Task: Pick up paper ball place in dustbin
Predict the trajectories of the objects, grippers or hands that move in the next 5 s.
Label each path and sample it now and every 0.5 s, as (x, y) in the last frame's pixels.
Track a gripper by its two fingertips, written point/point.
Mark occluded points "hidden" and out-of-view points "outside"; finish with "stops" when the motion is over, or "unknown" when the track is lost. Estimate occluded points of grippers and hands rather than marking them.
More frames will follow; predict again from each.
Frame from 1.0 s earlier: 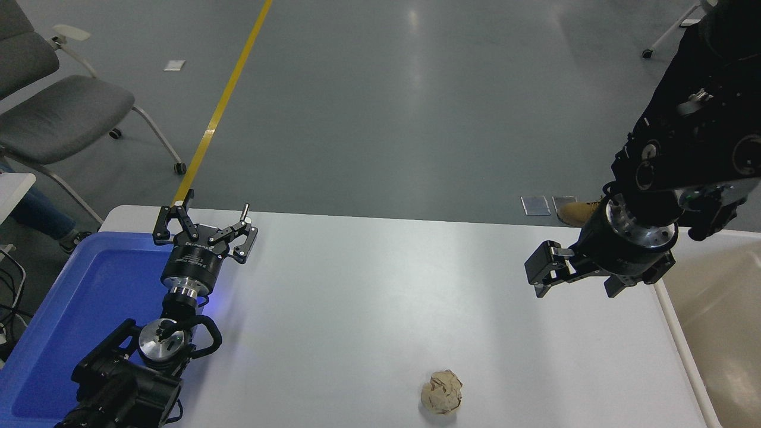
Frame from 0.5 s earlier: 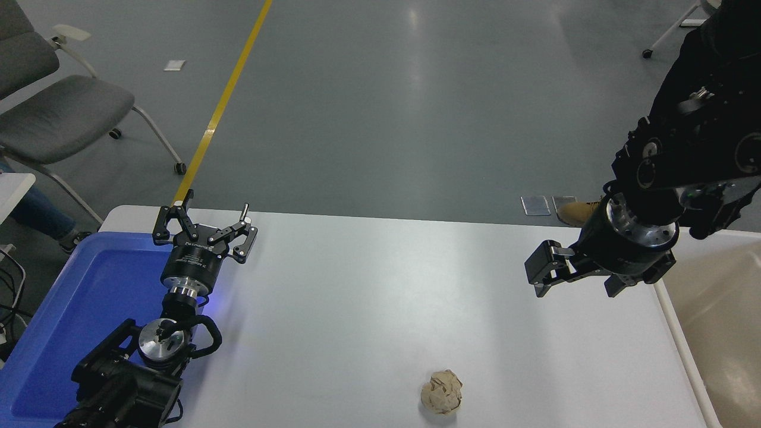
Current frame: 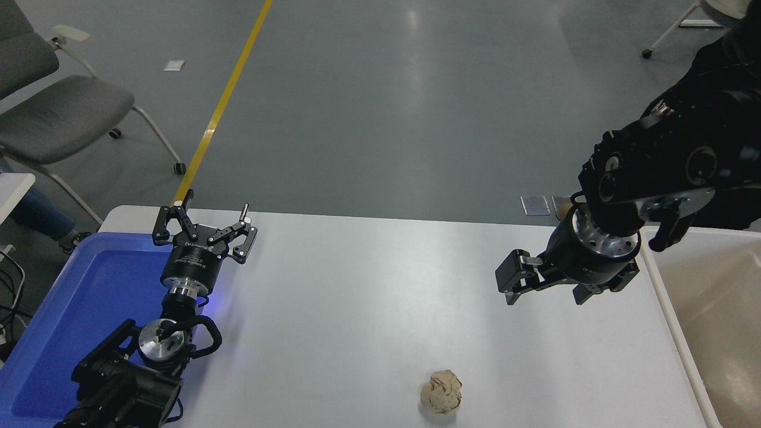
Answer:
crumpled brown paper ball: (442, 392) (442, 392) (442, 392) (442, 392) (442, 392) (442, 392) (440, 391) (441, 385) (455, 359) (511, 298) (613, 197)
robot's right gripper: (515, 296)/(578, 297) (469, 325)/(525, 327) (450, 348)/(502, 354) (437, 365)/(487, 377) (424, 371)/(472, 386) (425, 379)/(471, 396) (426, 392)/(457, 403) (440, 389)/(440, 389) (445, 380)/(445, 380) (516, 284)/(516, 284) (594, 213)/(594, 213)

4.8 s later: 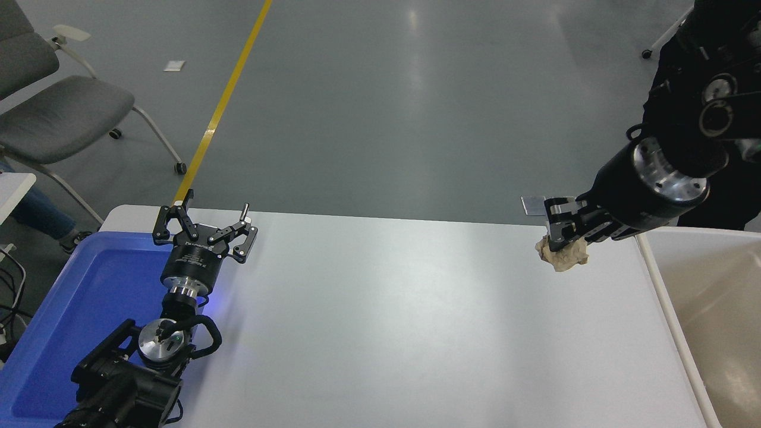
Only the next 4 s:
crumpled brown paper ball: (562, 250) (685, 125) hidden (760, 245) hidden hidden (696, 372) hidden hidden
robot's right gripper: (559, 246)/(559, 246) (685, 112)/(685, 112) outside outside (751, 303)/(750, 306) outside/(743, 351) outside/(755, 353) (748, 250)/(726, 293) (652, 175)/(622, 215)

